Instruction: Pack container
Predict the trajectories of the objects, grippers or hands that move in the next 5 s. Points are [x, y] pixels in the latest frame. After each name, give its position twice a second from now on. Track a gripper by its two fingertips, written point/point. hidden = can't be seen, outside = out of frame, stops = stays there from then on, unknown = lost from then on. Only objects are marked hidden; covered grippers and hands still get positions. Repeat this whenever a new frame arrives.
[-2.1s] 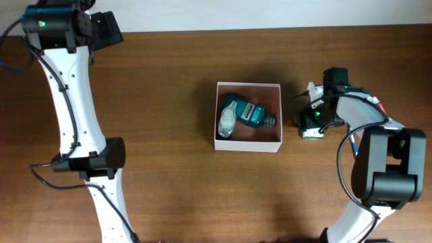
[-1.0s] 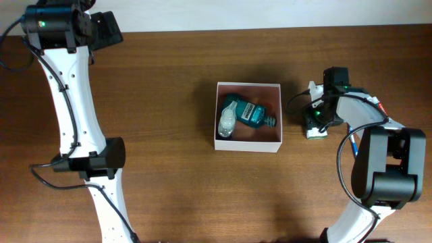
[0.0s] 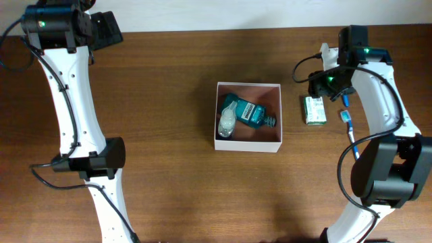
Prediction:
green and white soap box: [315, 110] [315, 110] [315, 110] [314, 110] [314, 111] [315, 107] [309, 87] [280, 93] [267, 101] [266, 106] [265, 115]
robot's right gripper: [310, 92]/[329, 90] [305, 107]/[325, 104] [302, 112]/[323, 110] [301, 116]/[321, 113] [305, 115]/[319, 113] [307, 113]/[321, 111] [300, 88]/[314, 86] [271, 98]/[285, 95] [254, 108]/[269, 105] [255, 110]/[270, 109] [255, 118]/[270, 118]

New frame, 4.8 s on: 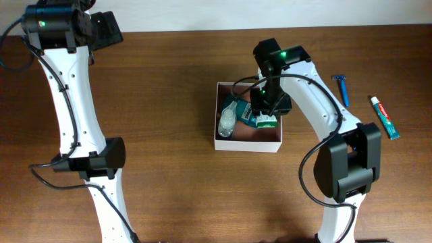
green and white soap box: [265, 113] [264, 120] [264, 130] stops
robot's right gripper: [255, 116]/[270, 116] [254, 123]/[270, 123] [251, 124]/[272, 124] [251, 87]/[282, 86] [319, 82]/[353, 83] [354, 108]/[387, 113] [343, 129]/[373, 130] [335, 148]/[363, 148] [341, 149]/[361, 148] [349, 146]/[357, 146] [354, 145]/[354, 145]

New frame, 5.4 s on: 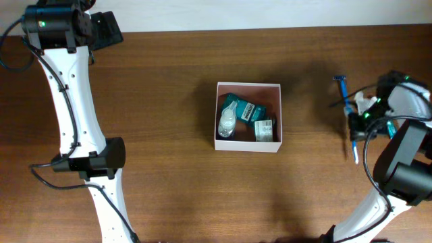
blue and white toothbrush: [352, 134] [333, 91] [281, 86] [265, 84] [250, 90] [247, 99] stops
robot's right gripper: [351, 141]/[351, 141] [334, 98]/[334, 98] [283, 93]/[283, 93] [270, 91]/[270, 91] [255, 97]/[255, 96] [246, 107]/[262, 89] [279, 59]/[309, 46] [375, 62]/[408, 71] [372, 86]/[405, 85] [375, 102]/[406, 95] [374, 117]/[402, 111]

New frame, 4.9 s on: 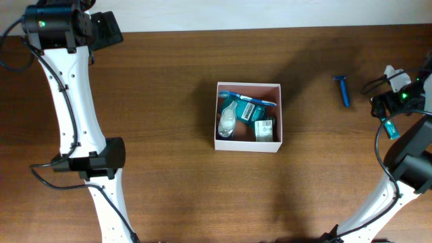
teal and red toothpaste tube: [385, 117] [385, 117] [385, 117] [385, 117] [386, 117] [382, 113] [367, 91] [327, 57] [265, 71] [252, 95] [239, 123]
robot's right gripper: [373, 115]/[401, 108] [373, 120]/[400, 115] [370, 122]/[397, 117] [374, 118]/[394, 115] [379, 116]/[387, 114] [379, 111]/[380, 110] [362, 102]/[363, 102] [321, 54]/[321, 54] [259, 68]/[259, 68] [246, 93]/[246, 93] [246, 109]/[253, 106]

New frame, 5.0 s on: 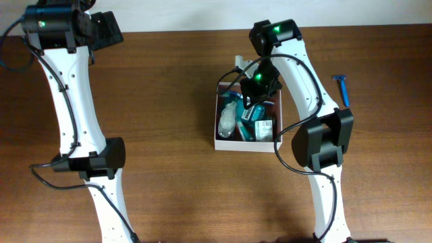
blue razor: [343, 90] [343, 90] [343, 90] [343, 90] [343, 90] [343, 90] [343, 90] [342, 89] [341, 88] [327, 75] [276, 74]
robot's right gripper: [246, 109]/[253, 106] [242, 95]/[266, 86] [331, 59]/[360, 70] [333, 75]/[362, 80] [333, 92]/[362, 92] [330, 97]/[358, 95] [330, 99]/[352, 97] [336, 97]/[346, 96] [341, 97]/[341, 97] [329, 72]/[330, 72] [276, 70]/[276, 70]

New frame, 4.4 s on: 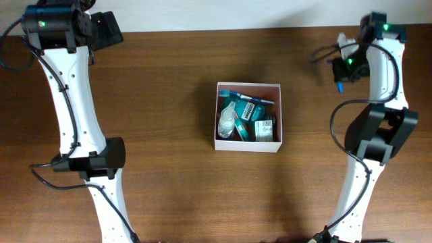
blue razor: [337, 76] [286, 74] [247, 76] [252, 93] [255, 102] [266, 108] stops
robot's right gripper: [335, 81]/[335, 81] [288, 68]/[288, 68] [244, 81]/[244, 81] [254, 99]/[254, 99] [248, 114]/[265, 106] [249, 103]/[276, 93] [310, 53]/[344, 57] [339, 87]/[376, 95] [331, 101]/[365, 109] [328, 82]/[360, 91] [310, 92]/[341, 100]

